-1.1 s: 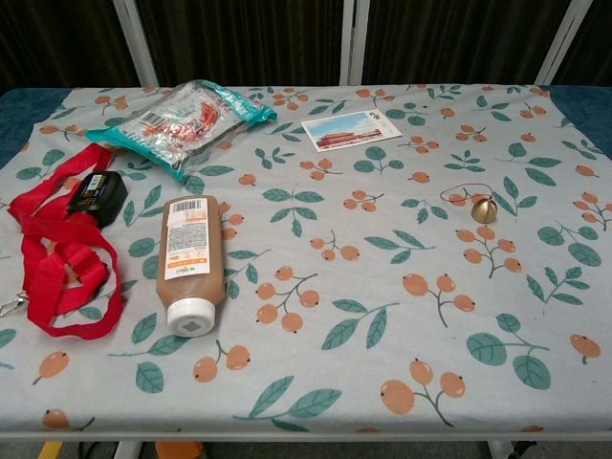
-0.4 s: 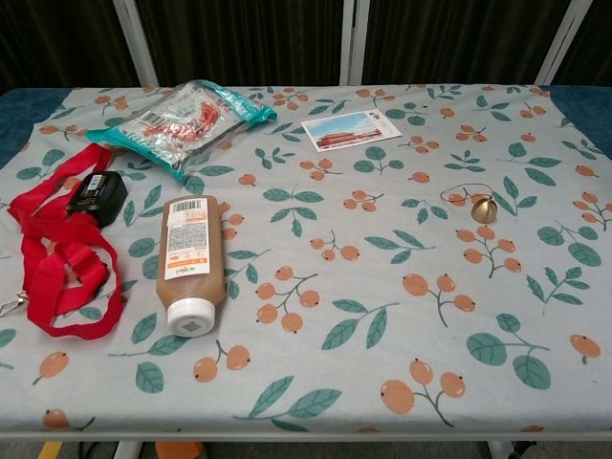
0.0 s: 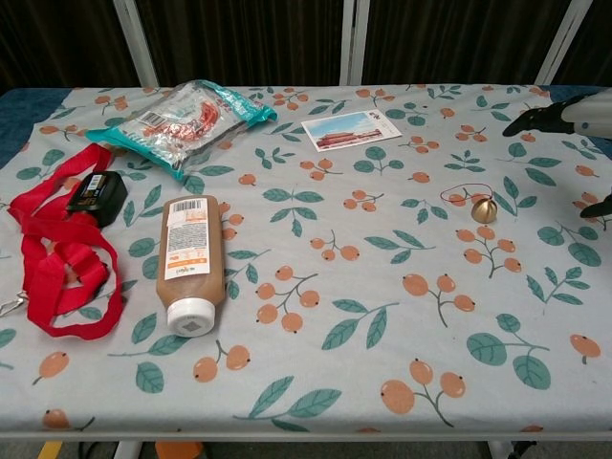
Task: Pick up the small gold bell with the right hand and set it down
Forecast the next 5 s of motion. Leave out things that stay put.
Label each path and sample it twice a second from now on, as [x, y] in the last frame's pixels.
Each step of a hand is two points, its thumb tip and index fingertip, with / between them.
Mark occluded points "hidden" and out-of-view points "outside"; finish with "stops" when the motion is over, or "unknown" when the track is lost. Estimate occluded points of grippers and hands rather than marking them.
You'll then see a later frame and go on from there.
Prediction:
small gold bell: [484, 210] [484, 210] [484, 210] [484, 210] [483, 210] [482, 210] [481, 209] [480, 208] [480, 205] [479, 188] [479, 137]
robot hand: [581, 214]/[504, 134] [522, 215]/[455, 156] [508, 212]/[465, 178] [500, 209]/[469, 184] [494, 209]/[472, 190] [491, 203]/[476, 189] [489, 200]/[479, 191] [487, 198]/[479, 193] [487, 195]/[480, 190] [487, 178]/[481, 173] [487, 127]/[482, 122]

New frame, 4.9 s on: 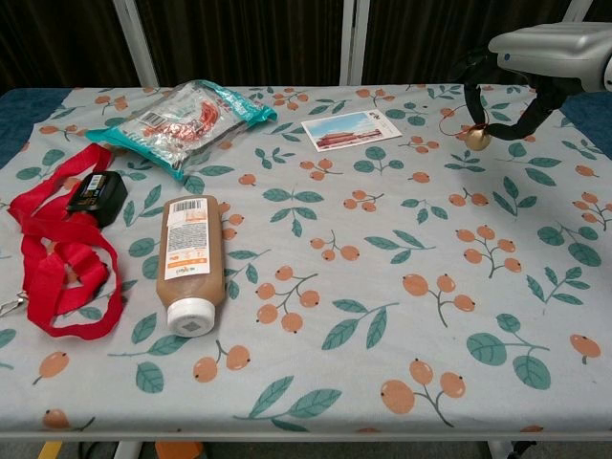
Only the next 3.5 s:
small gold bell: [477, 139] [485, 130] [485, 127] [492, 122] [495, 141] [503, 200] [502, 211] [503, 216]
robot hand: [485, 129]/[480, 123] [494, 120]/[489, 116] [495, 117]/[490, 112] [500, 113]/[496, 107] [505, 132]/[500, 127] [510, 188]/[505, 184] [513, 199]/[498, 182] [536, 194]/[475, 116]

